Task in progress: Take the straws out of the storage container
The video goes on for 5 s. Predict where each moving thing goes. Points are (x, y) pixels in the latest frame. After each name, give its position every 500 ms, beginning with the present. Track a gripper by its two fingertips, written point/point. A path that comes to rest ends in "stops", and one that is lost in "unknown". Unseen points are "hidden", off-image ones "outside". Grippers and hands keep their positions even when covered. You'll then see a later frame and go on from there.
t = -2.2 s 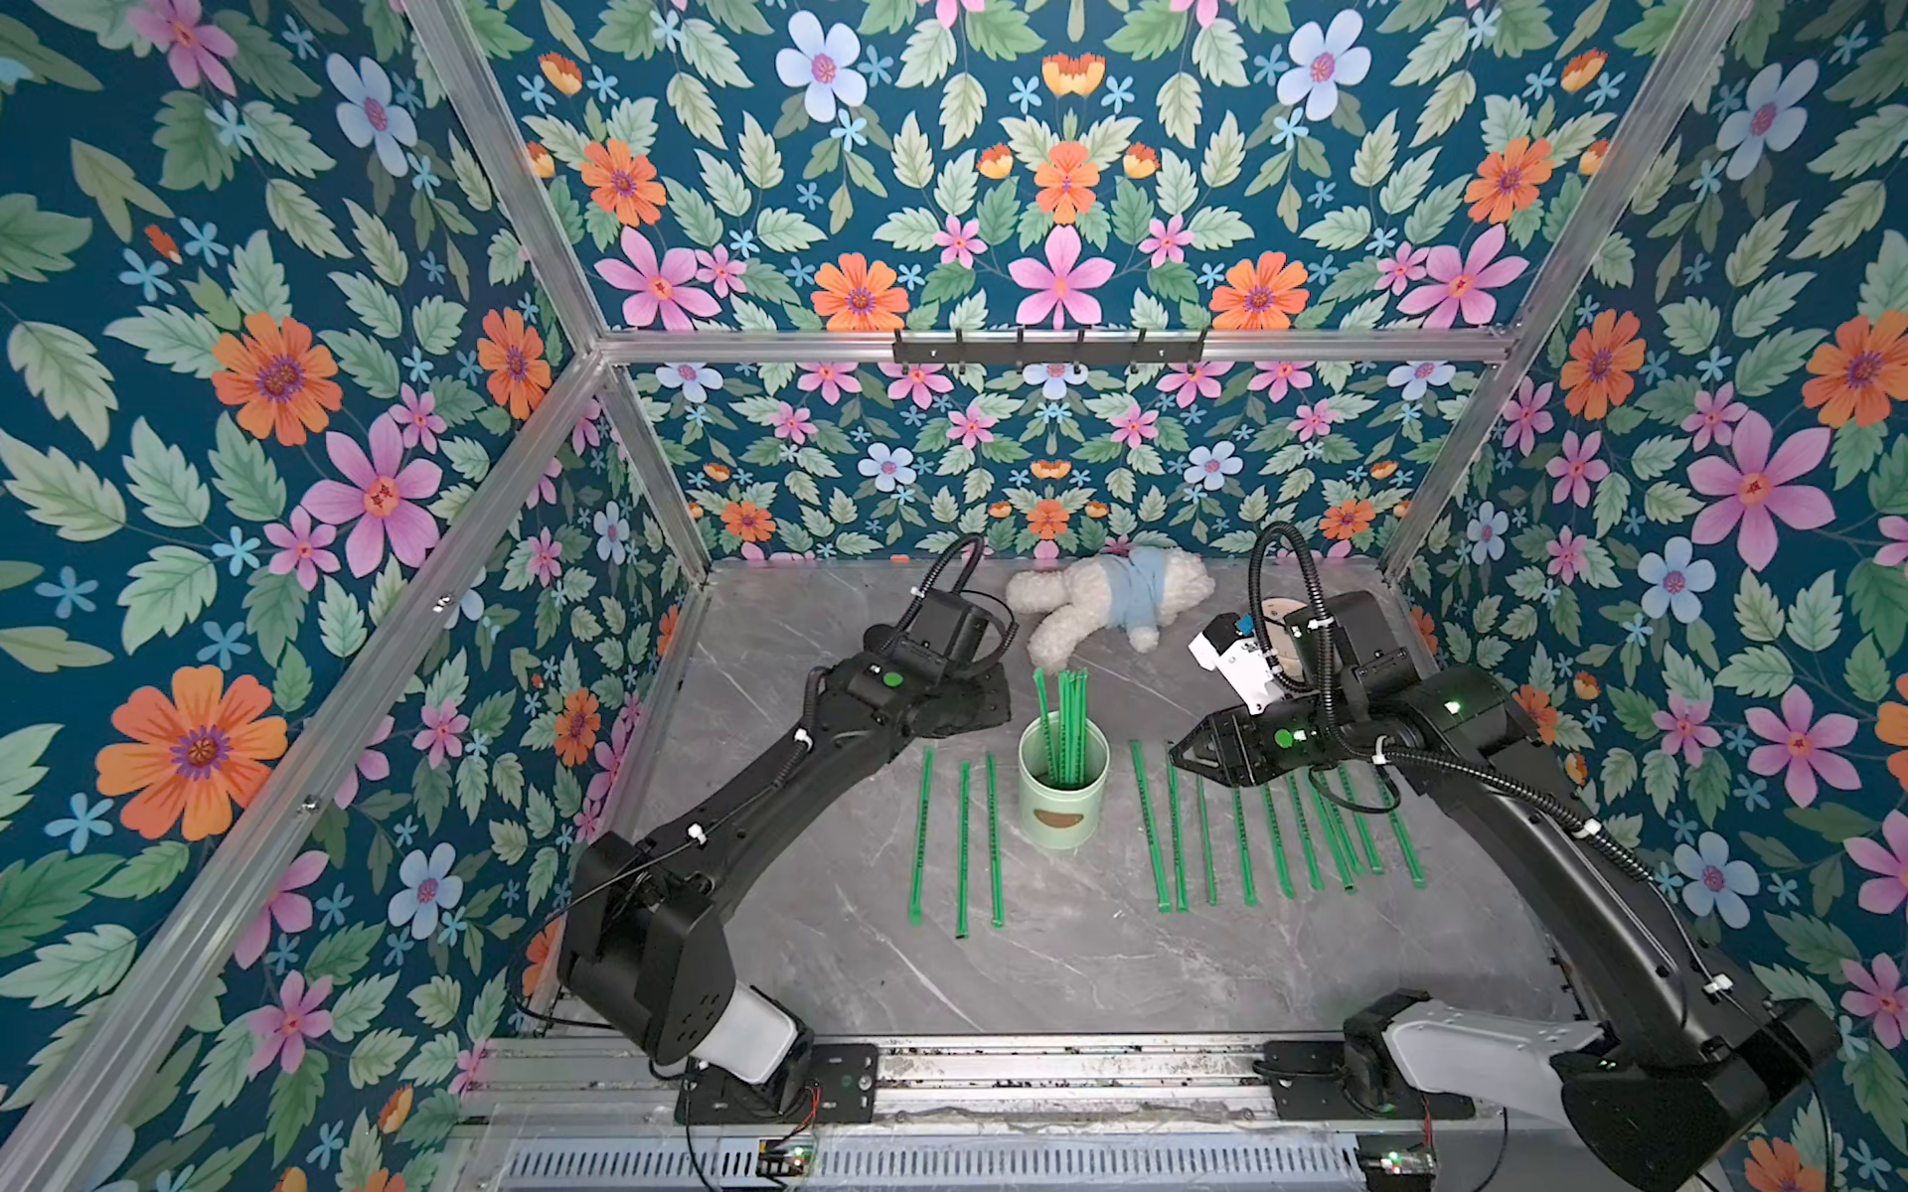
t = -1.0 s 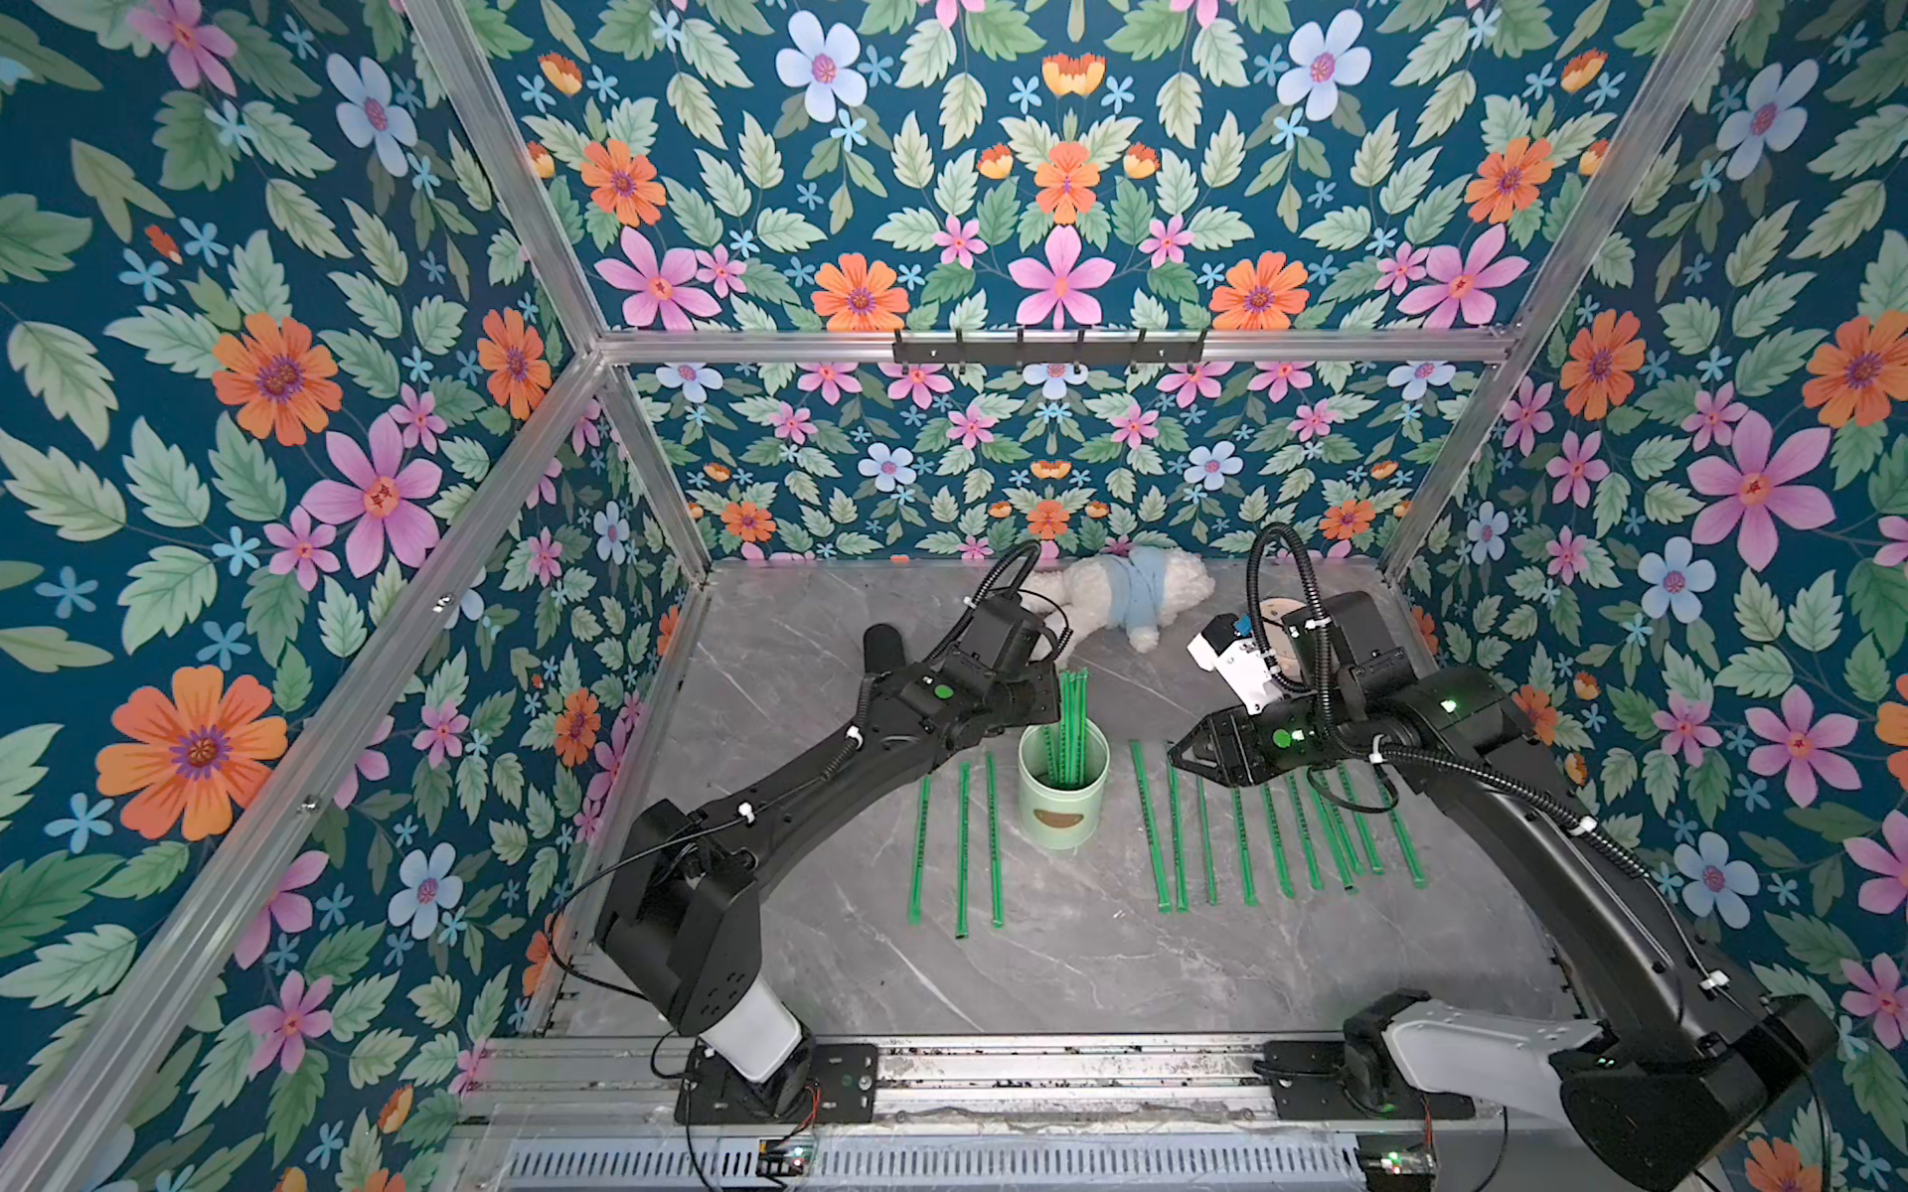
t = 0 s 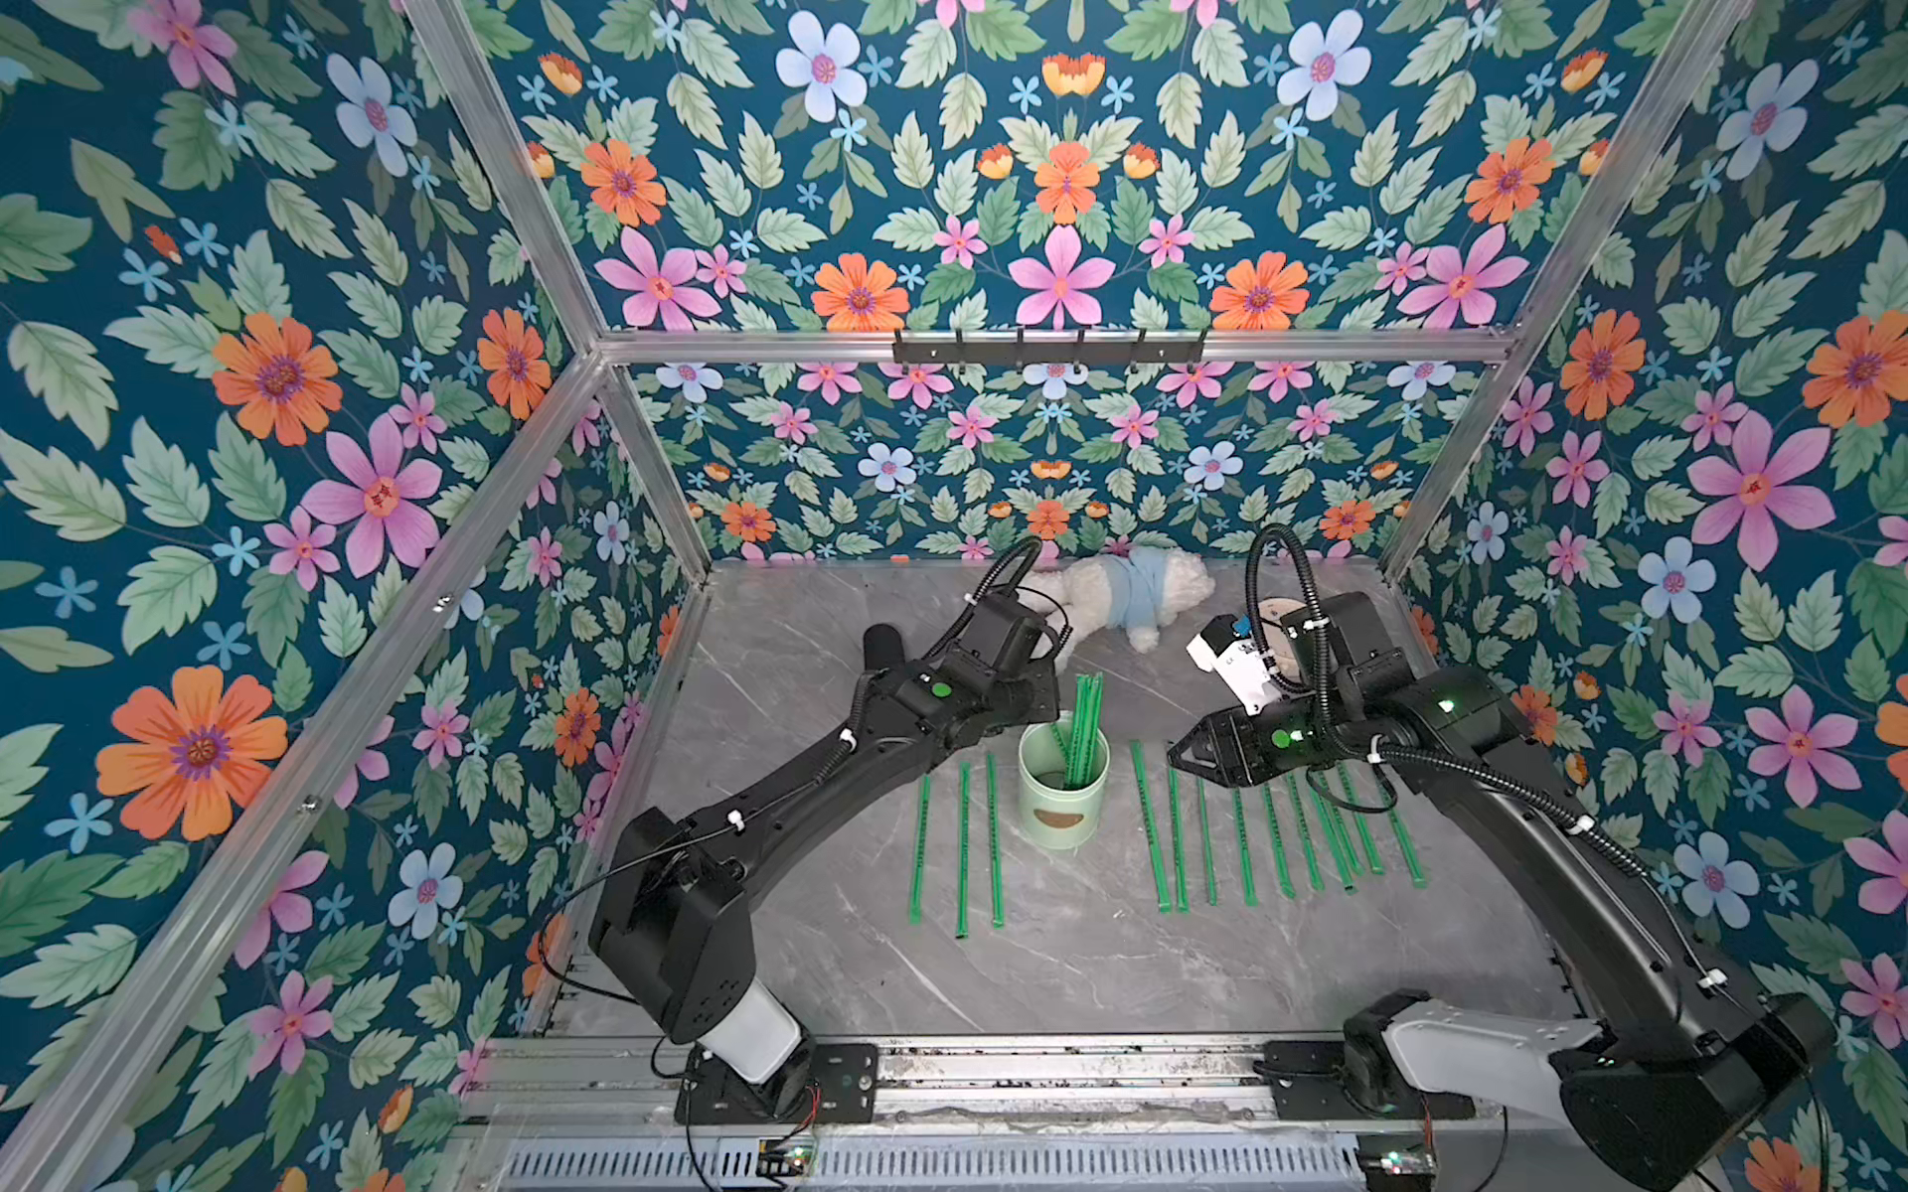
green straw: (1061, 727) (992, 711) (922, 695) (891, 726) (884, 790) (879, 840) stops
robot's left gripper: (1040, 688)/(1043, 688) (995, 649)/(999, 649) (902, 612)/(909, 611) (846, 692)/(853, 693) (878, 769)/(884, 769) (881, 770)/(891, 771) (880, 766)/(897, 768) (885, 714)/(903, 713) (939, 683)/(958, 682) (993, 684)/(1011, 684) (1030, 687)/(1046, 688)

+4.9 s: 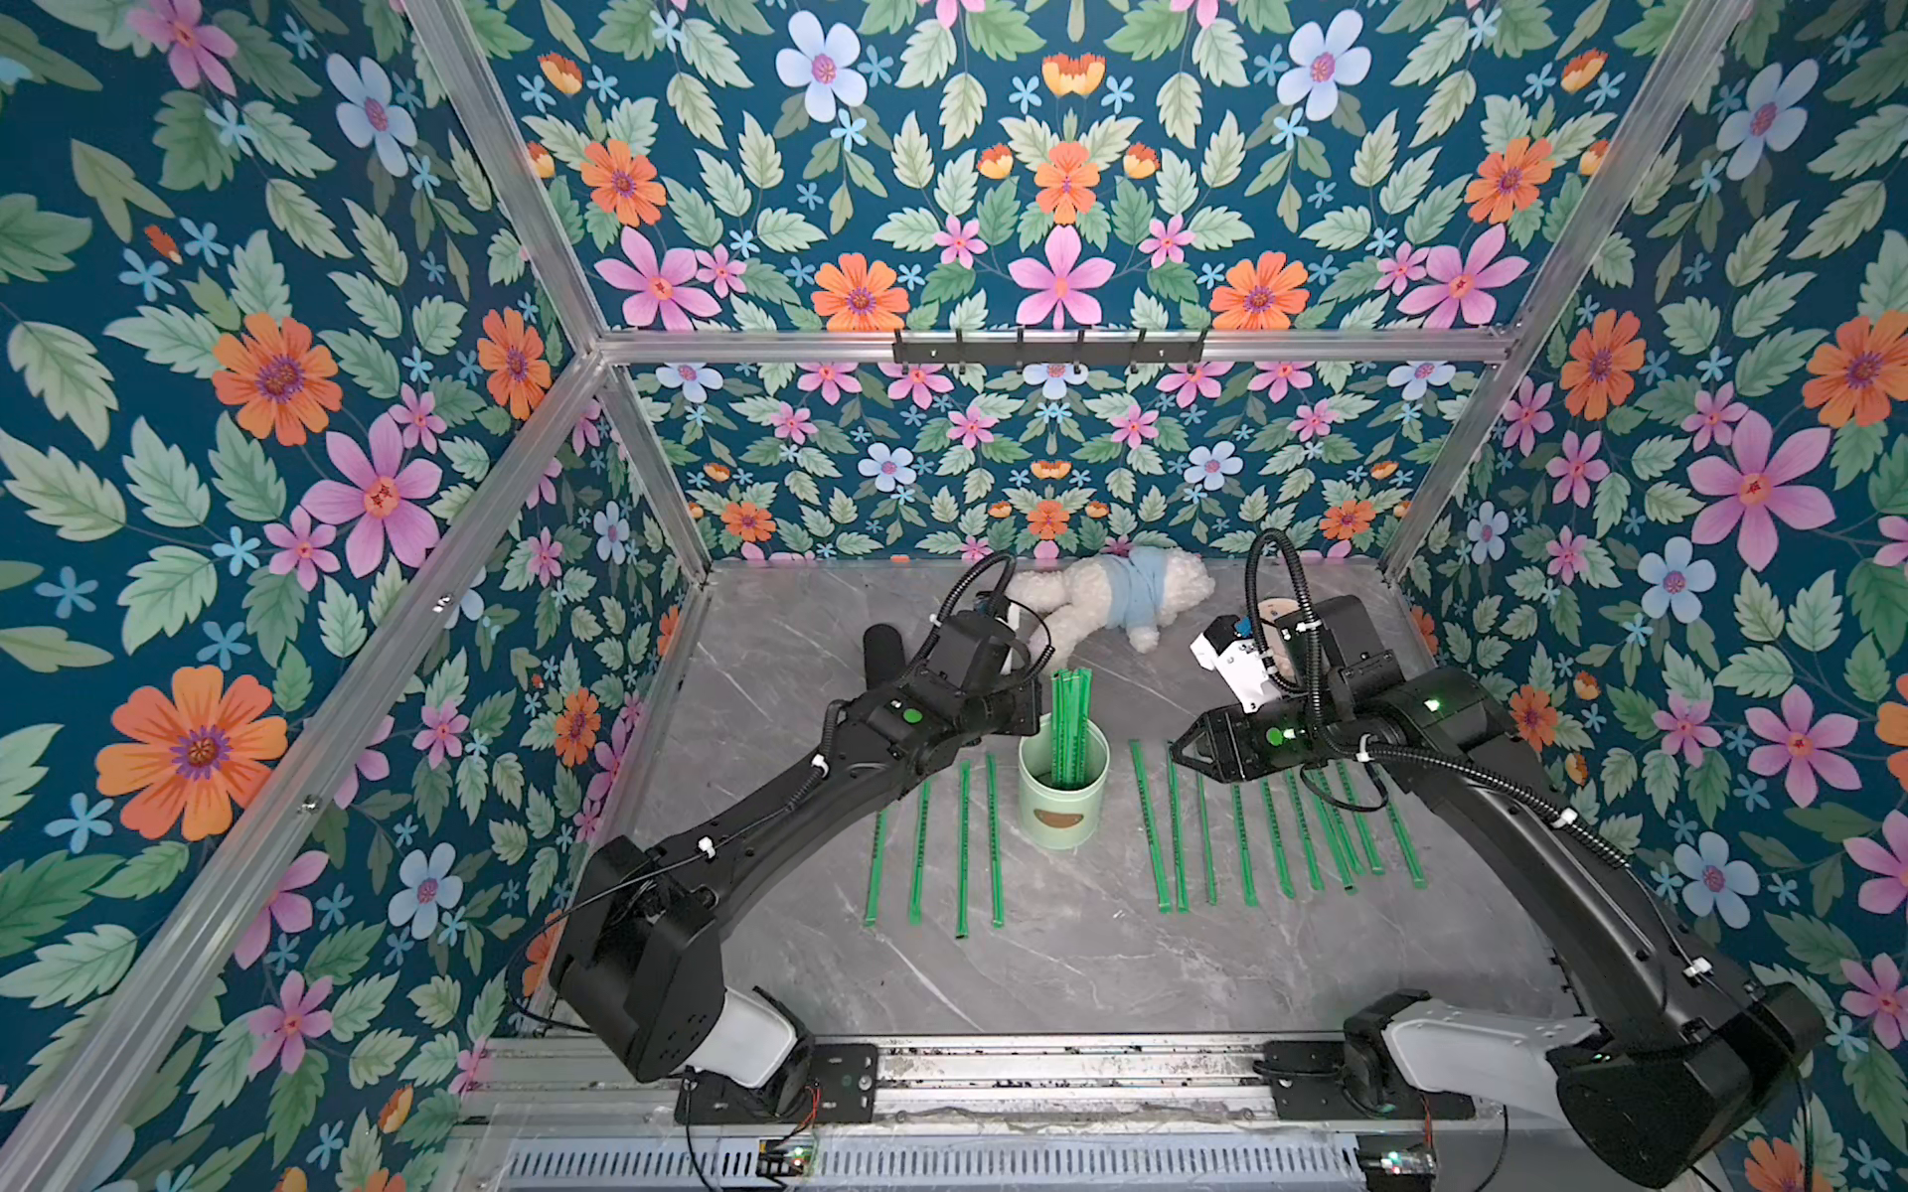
green straw: (1058, 730) (1058, 730) (1057, 730) (1055, 730) (1020, 706) (928, 732) (906, 753) (915, 760) stops
robot's left gripper: (1022, 688)/(1039, 688) (1041, 693)/(1057, 693) (1049, 694)/(1058, 694) (1045, 690)/(1049, 691) (1003, 631)/(1009, 632) (896, 598)/(905, 599) (843, 693)/(850, 693) (894, 739)/(914, 740) (912, 737)/(931, 738) stops

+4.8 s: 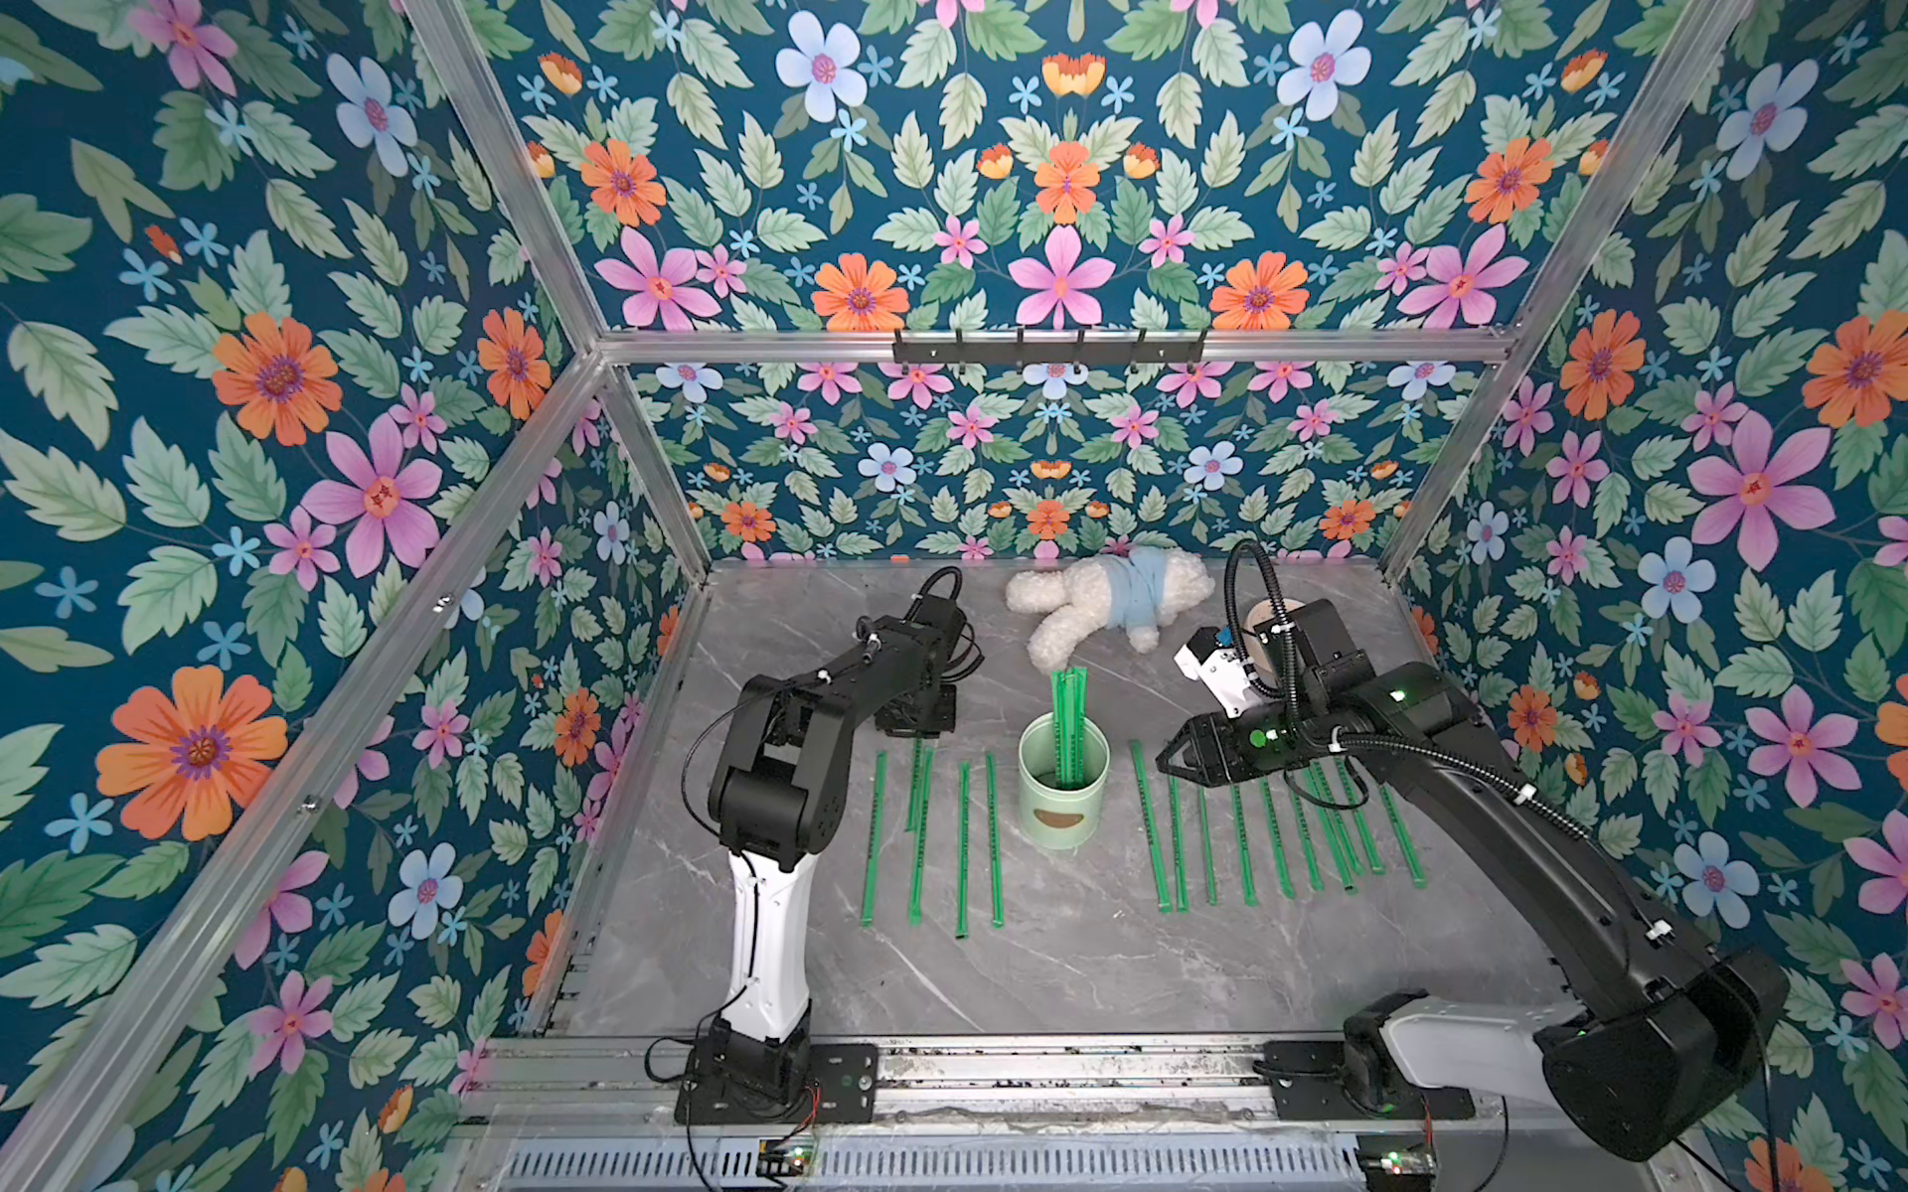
green straw: (915, 760) (909, 791) (903, 822) (901, 837) stops
green straw: (1061, 730) (1061, 730) (1061, 730) (1061, 730) (1061, 730) (1061, 730) (1061, 730) (1064, 730) (1055, 730) (1043, 718) (972, 638)
robot's left gripper: (910, 733)/(923, 733) (913, 737)/(918, 738) (911, 772)/(916, 772) (900, 805)/(909, 805) (933, 740)/(948, 740) (1019, 710)/(1037, 711) (1040, 696)/(1058, 696) (1049, 696)/(1059, 697) (1039, 688)/(1044, 688) (1008, 661)/(1013, 662) (942, 558)/(950, 558)

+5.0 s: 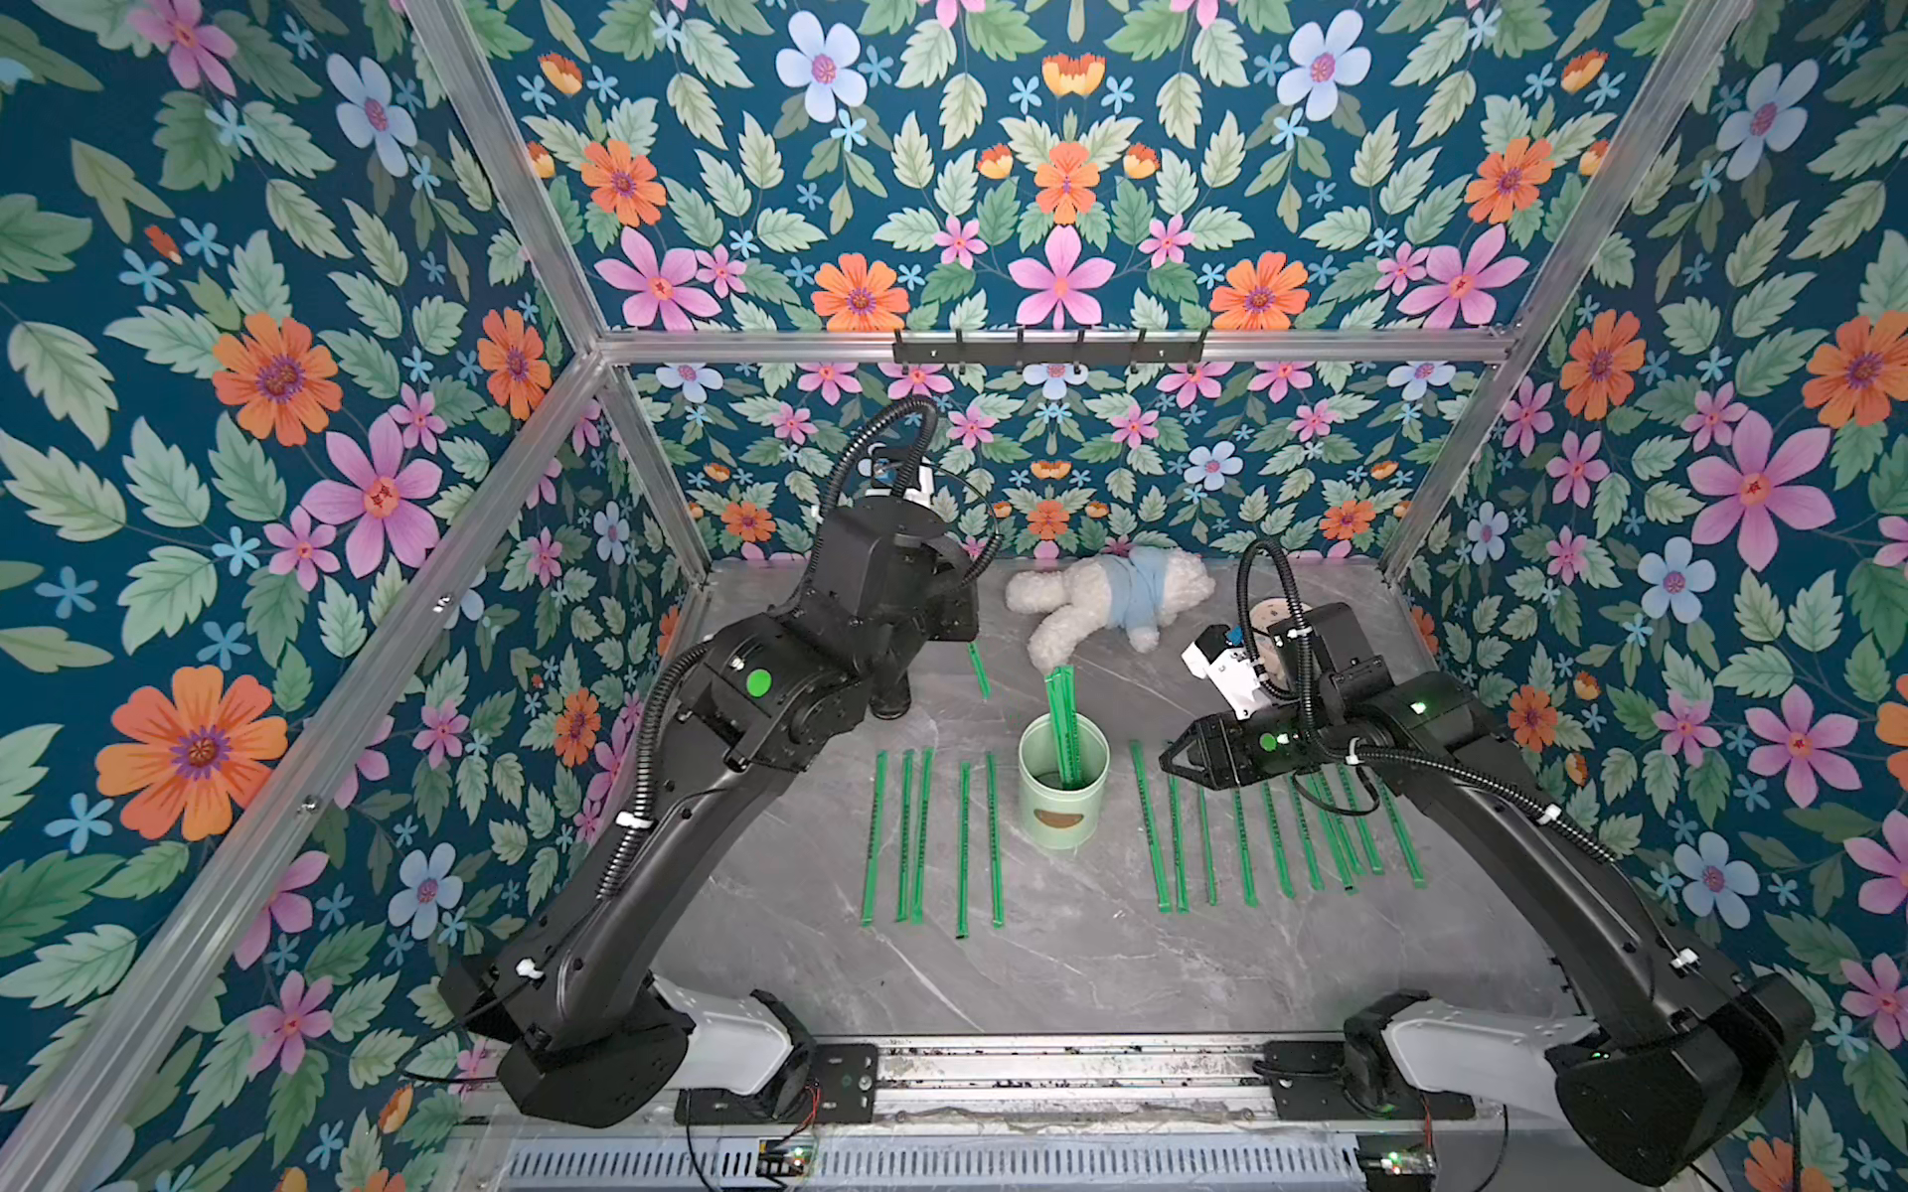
green straw: (972, 638) (802, 766) (823, 826) (850, 852) stops
robot's left gripper: (942, 558)/(950, 558) (797, 678)/(804, 678) (833, 777)/(839, 777) (837, 777)/(845, 778) (857, 719)/(870, 719) (1004, 696)/(1032, 695) (1038, 682)/(1062, 682) (1040, 681)/(1059, 681) (1031, 693)/(1050, 692) (1041, 694)/(1048, 694) (1032, 678)/(1038, 678)

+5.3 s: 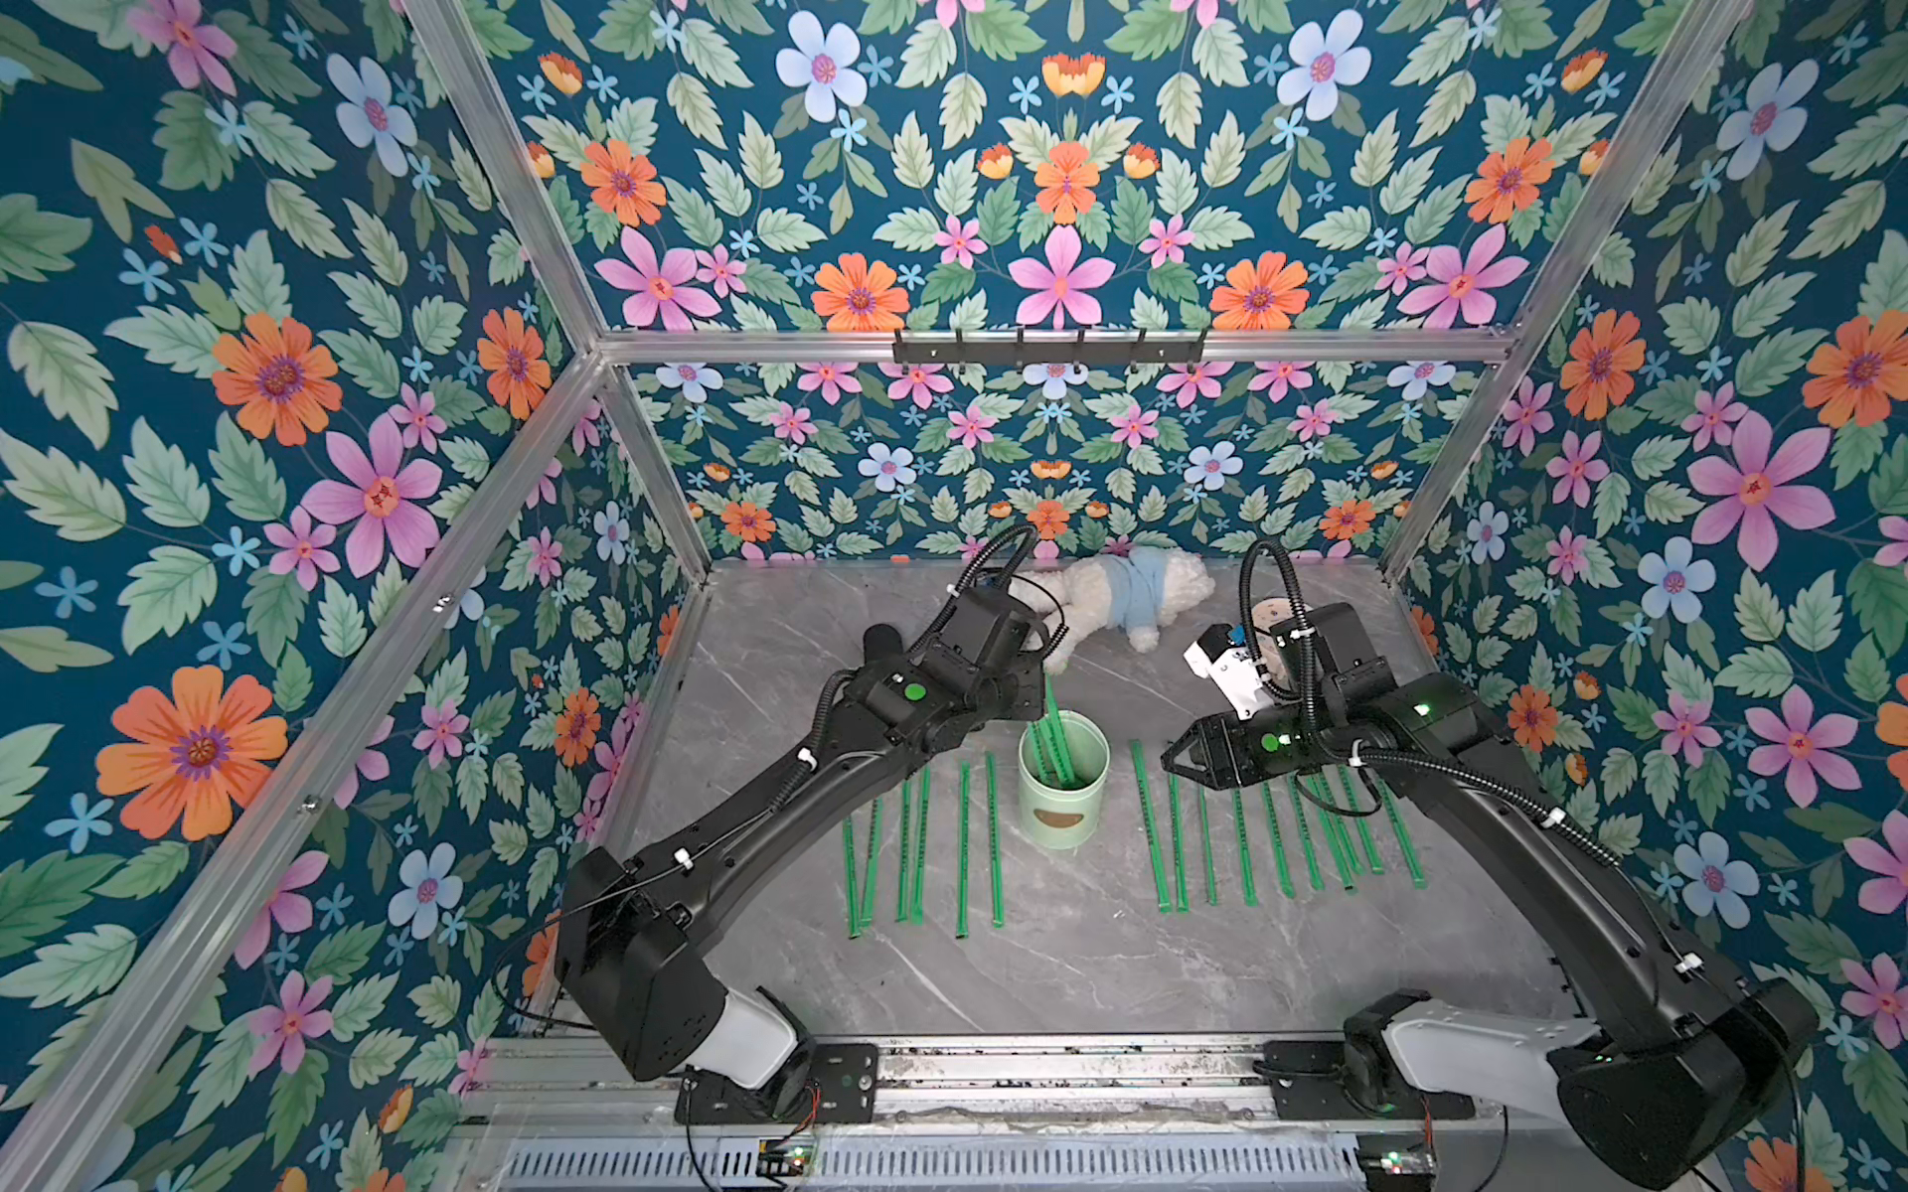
green straw: (1040, 730) (1033, 704) (926, 644) (829, 701) (801, 769) (799, 817) (800, 833) (798, 836) (809, 837) (822, 842) (829, 843)
robot's left gripper: (1020, 674)/(1027, 674) (1008, 607)/(1014, 607) (903, 539)/(910, 539) (803, 605)/(807, 605) (793, 688)/(796, 688) (817, 742)/(818, 742) (821, 760)/(822, 760) (812, 772)/(813, 772) (810, 764)/(815, 764) (801, 771)/(812, 771) (789, 762)/(822, 762)

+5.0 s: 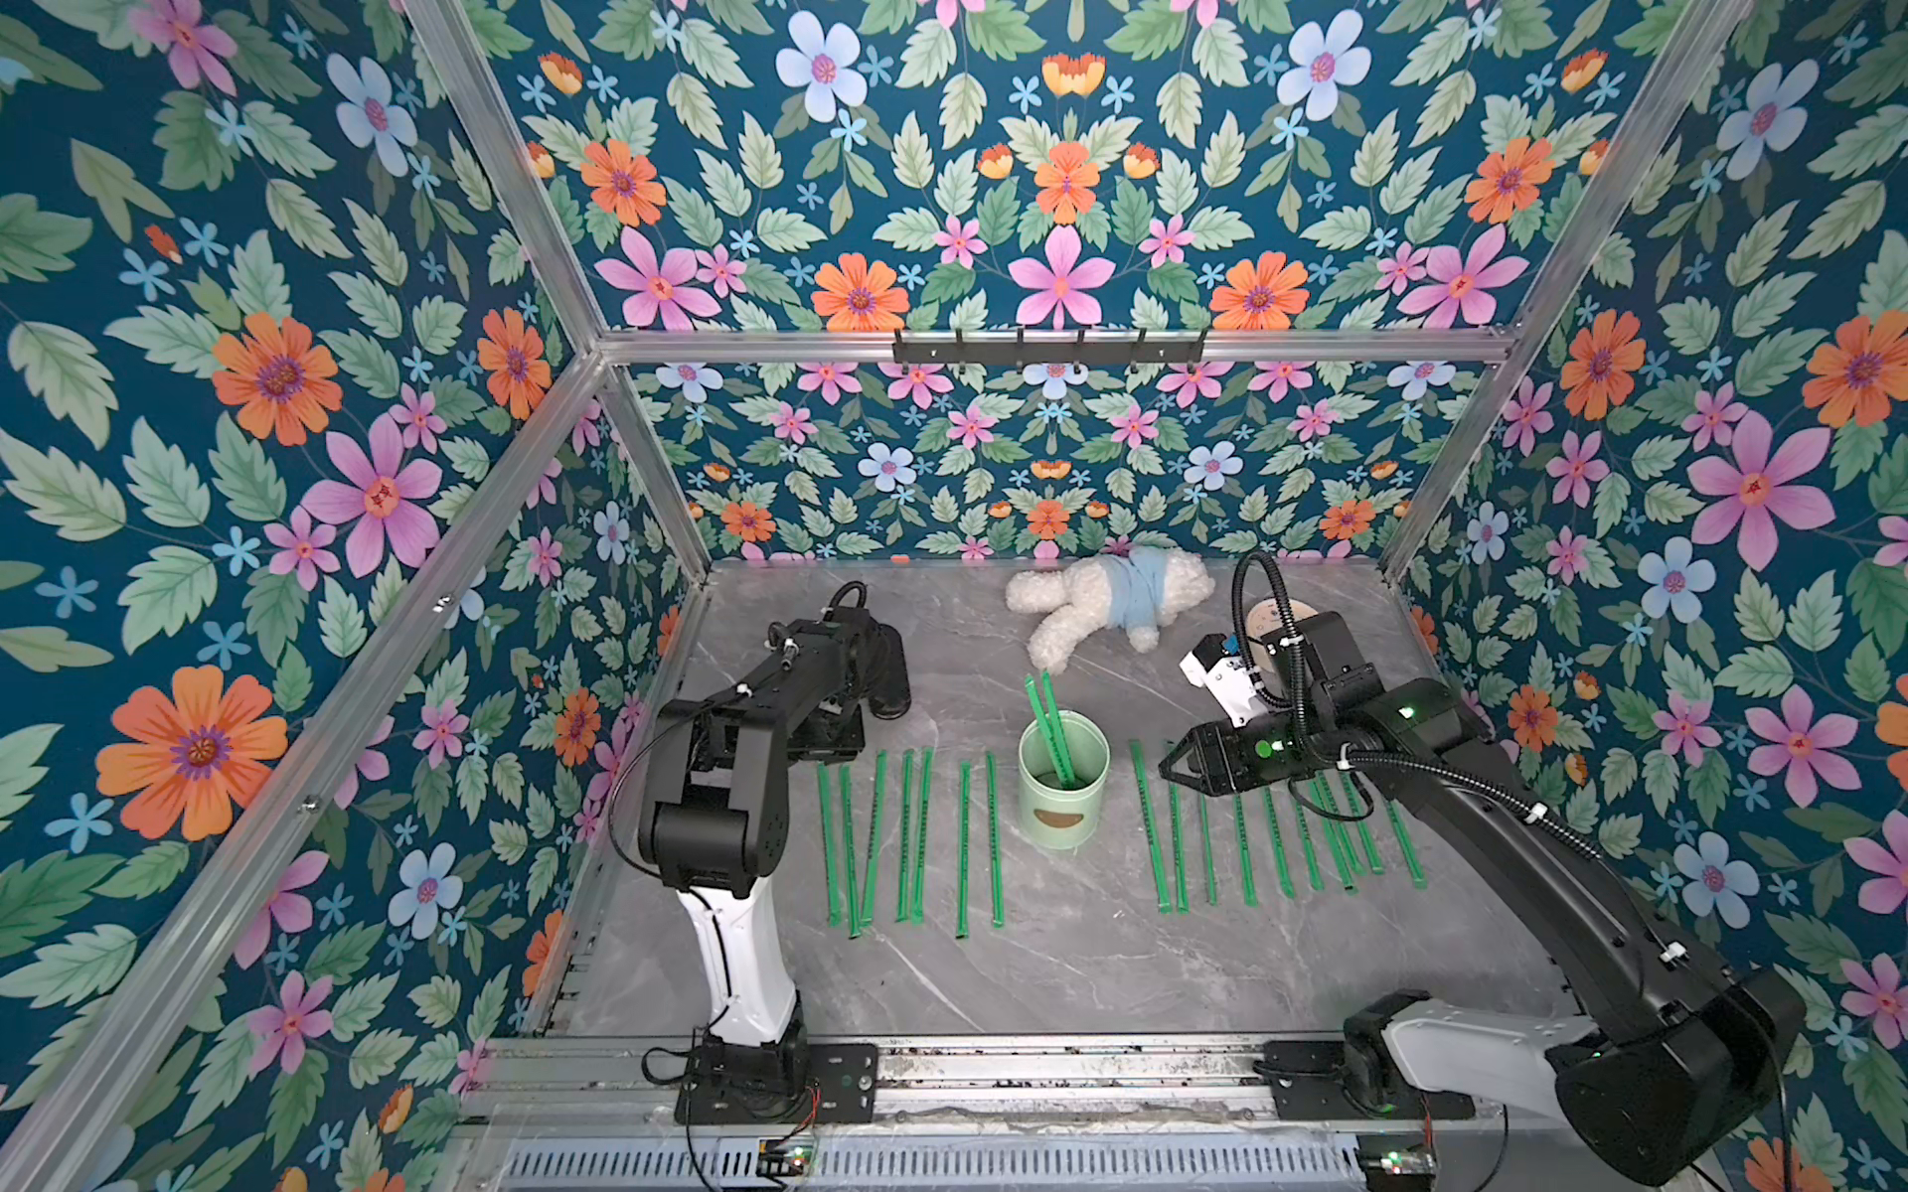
green straw: (1049, 730) (1049, 730) (1049, 730) (1049, 730) (1049, 730) (1055, 730) (1052, 727) (1014, 709) (884, 682) (804, 772) (781, 825)
robot's left gripper: (789, 762)/(822, 762) (905, 688)/(940, 686) (1002, 691)/(1034, 689) (1023, 692)/(1047, 692) (1024, 697)/(1045, 696) (1033, 697)/(1044, 697) (1040, 683)/(1046, 683) (993, 621)/(999, 621) (870, 569)/(877, 568) (795, 685)/(800, 685) (787, 758)/(791, 758)

